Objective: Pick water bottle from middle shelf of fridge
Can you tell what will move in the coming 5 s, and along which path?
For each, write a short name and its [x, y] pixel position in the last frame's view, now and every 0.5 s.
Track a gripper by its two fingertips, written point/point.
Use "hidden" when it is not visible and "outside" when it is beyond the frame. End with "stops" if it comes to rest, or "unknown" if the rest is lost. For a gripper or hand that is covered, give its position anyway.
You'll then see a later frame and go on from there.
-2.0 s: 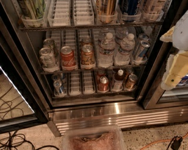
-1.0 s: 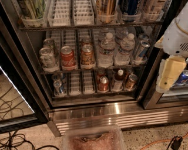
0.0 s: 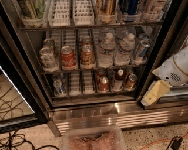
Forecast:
yellow-fingered robot gripper: [144, 103]/[153, 72] [136, 97]/[147, 68] [130, 92]/[144, 65] [124, 86]/[140, 61] [116, 81]/[134, 59] [111, 78]/[131, 58] [110, 76]/[131, 58] [111, 75]/[131, 57] [111, 73]/[131, 57] [112, 71]/[132, 57] [114, 69]/[135, 59]

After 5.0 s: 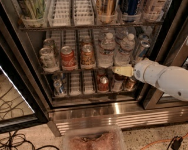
yellow-fingered robot gripper: [114, 69]/[135, 59] [114, 68]/[136, 59] [113, 66]/[137, 58] [114, 65]/[137, 58] [113, 64]/[136, 57] [115, 62]/[137, 55] [115, 63]/[137, 57] [114, 63]/[137, 58] [114, 63]/[138, 57] [115, 62]/[137, 57] [117, 61]/[134, 57]

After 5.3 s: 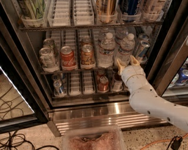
clear water bottle: [125, 50] [125, 50] [125, 49] [124, 49] [124, 48] [124, 48] [123, 49] [124, 49] [124, 50] [127, 48] [131, 47]
yellow-fingered robot gripper: [118, 60]/[131, 56] [117, 58]/[131, 54] [116, 57]/[132, 53] [115, 56]/[131, 51] [114, 54]/[130, 50] [114, 54]/[131, 48] [115, 53]/[131, 48] [115, 54]/[131, 48] [116, 54]/[131, 49] [120, 52]/[136, 47] [123, 49]/[140, 45]

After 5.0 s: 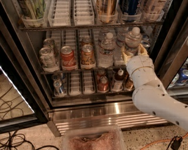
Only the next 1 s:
clear water bottle: [131, 47] [131, 58] [134, 65]
clear water bottle: [121, 42] [123, 48] [124, 49]
yellow-fingered robot gripper: [123, 49]/[140, 45] [122, 63]/[141, 57] [124, 71]/[143, 67]

